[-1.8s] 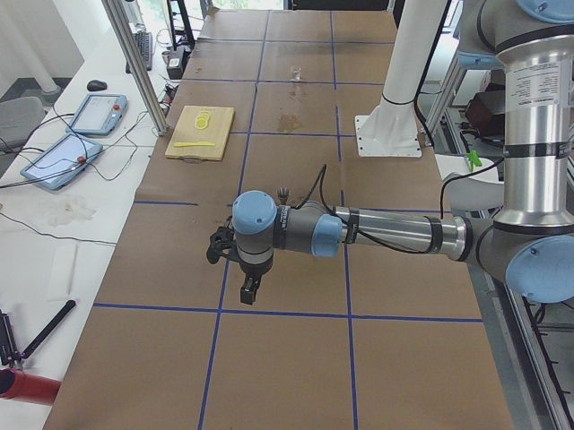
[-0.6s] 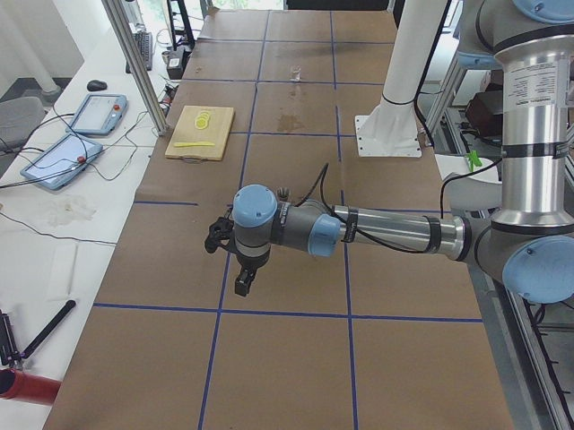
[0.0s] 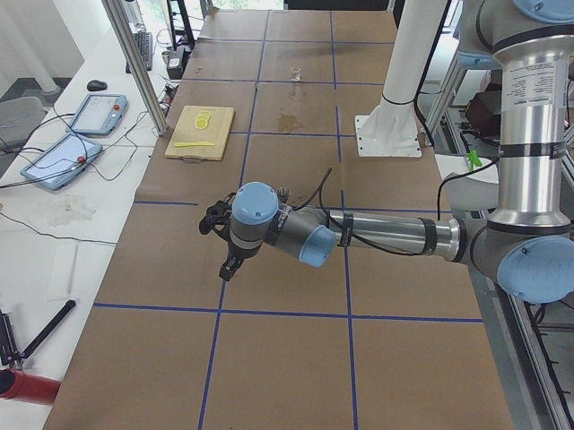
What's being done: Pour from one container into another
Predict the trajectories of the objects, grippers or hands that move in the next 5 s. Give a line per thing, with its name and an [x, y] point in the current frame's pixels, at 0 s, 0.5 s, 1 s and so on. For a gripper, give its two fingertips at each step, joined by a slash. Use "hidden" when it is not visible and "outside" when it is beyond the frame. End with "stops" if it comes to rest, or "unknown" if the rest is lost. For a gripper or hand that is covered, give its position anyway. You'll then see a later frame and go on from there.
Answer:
robot's left gripper: [228, 273]/[247, 248] [221, 262]/[244, 239] [222, 231]/[246, 211] [231, 199]/[250, 179] [251, 185]/[265, 164] [268, 187]/[277, 166] [271, 198]/[279, 178] [277, 205]/[284, 184] [280, 210]/[286, 190] [280, 214]/[285, 195] [278, 210]/[281, 200]

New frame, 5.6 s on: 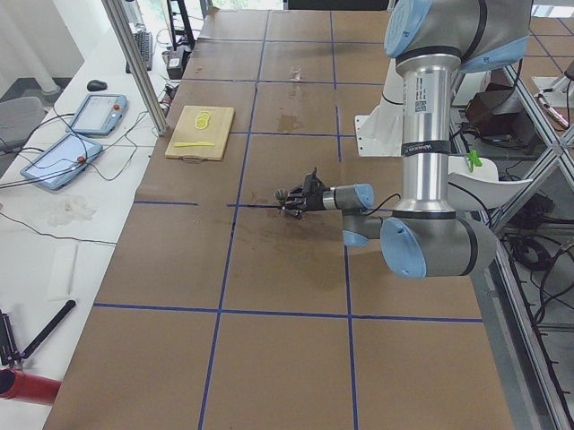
steel jigger: [282, 202] [281, 196] [280, 190] [282, 172] [284, 153] [284, 135] [281, 117] [279, 98] [277, 88] stops
robot's left gripper: [277, 207]/[279, 200] [277, 205]/[278, 200] [277, 196]/[279, 191] [287, 177]/[290, 174] [288, 162]/[292, 160] [280, 139]/[285, 138] [271, 116]/[276, 116] [271, 103]/[276, 103] stops
robot's right gripper: [285, 4]/outside [285, 4]/outside [285, 3]/outside [285, 3]/outside [284, 3]/outside [284, 3]/outside [283, 2]/outside [281, 1]/outside outside [270, 13]/[274, 7] [277, 39]/[282, 31]

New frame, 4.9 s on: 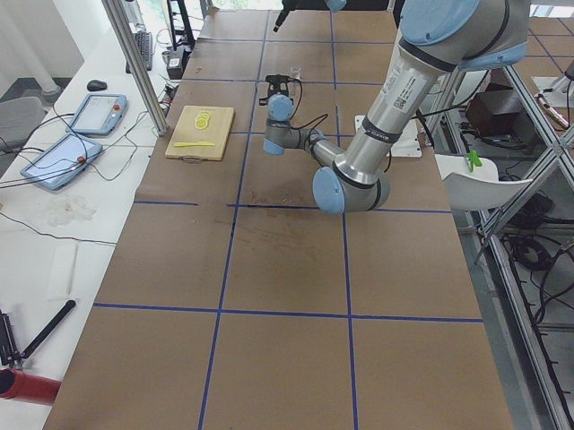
robot's right gripper: [275, 35]/[280, 27] [282, 52]/[288, 45] [285, 61]/[290, 52] [288, 66]/[292, 57] [288, 73]/[291, 63] [289, 76]/[293, 66] [291, 78]/[294, 67] stops

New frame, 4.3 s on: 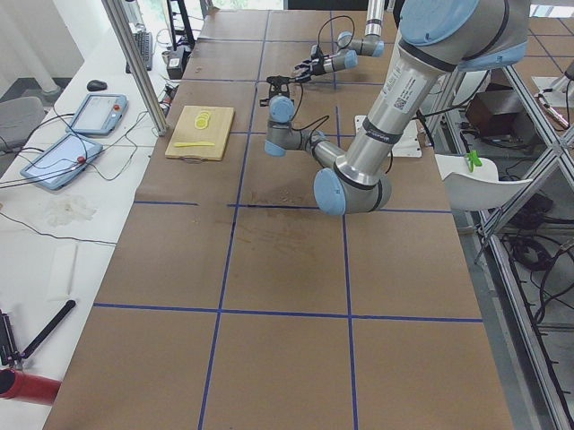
small clear glass cup: [296, 74] [296, 74] [296, 74] [296, 74] [295, 71] [293, 69] [286, 64] [283, 65] [280, 66] stops
robot's right gripper: [291, 80]/[294, 69] [291, 81]/[294, 70] [290, 79]/[292, 73] [290, 79]/[292, 73] [290, 77]/[291, 72] [289, 73]/[290, 67] [282, 68]/[282, 61] [275, 68]/[274, 60] [272, 70]/[271, 61] [270, 73]/[269, 64] [271, 76]/[270, 66]

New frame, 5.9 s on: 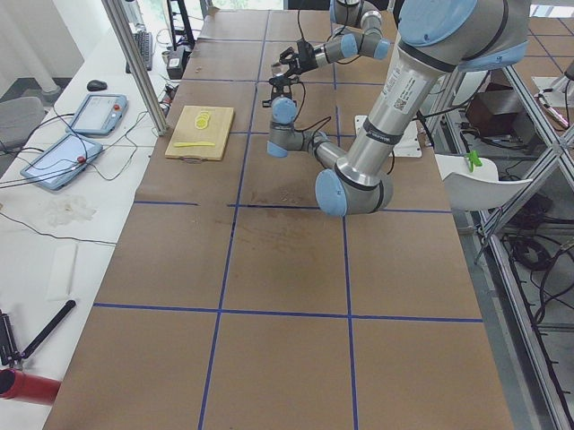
robot's right gripper: [273, 78]/[271, 67] [273, 79]/[271, 67] [273, 77]/[270, 65] [273, 76]/[269, 64] [273, 75]/[269, 63] [273, 73]/[269, 62] [273, 72]/[269, 60] [272, 71]/[268, 60] stops

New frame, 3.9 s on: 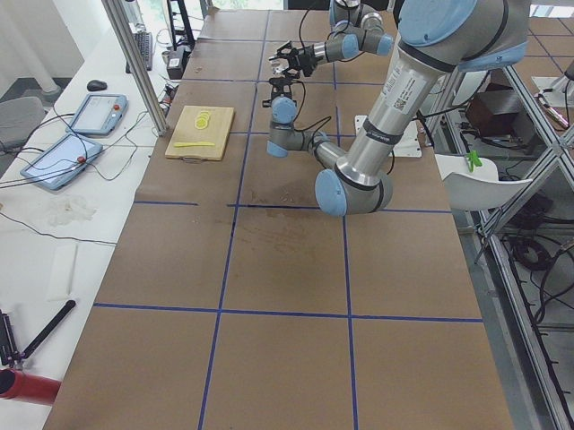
steel jigger: [280, 89] [280, 89] [280, 89] [279, 89] [278, 92] [276, 99] [277, 113] [281, 131] [284, 149] [286, 157] [288, 164]
robot's left gripper: [276, 103]/[281, 103] [276, 103]/[281, 103] [276, 103]/[280, 103] [276, 102]/[281, 102] [275, 103]/[280, 102] [273, 108]/[278, 108] [270, 121]/[275, 121] [270, 137]/[275, 136] [281, 153]/[286, 152] [282, 165]/[288, 163] [285, 171]/[291, 169]
robot's right gripper: [272, 71]/[268, 60] [272, 70]/[268, 58] [272, 68]/[269, 56] [272, 69]/[269, 57] [270, 67]/[267, 56] [268, 65]/[265, 55] stops

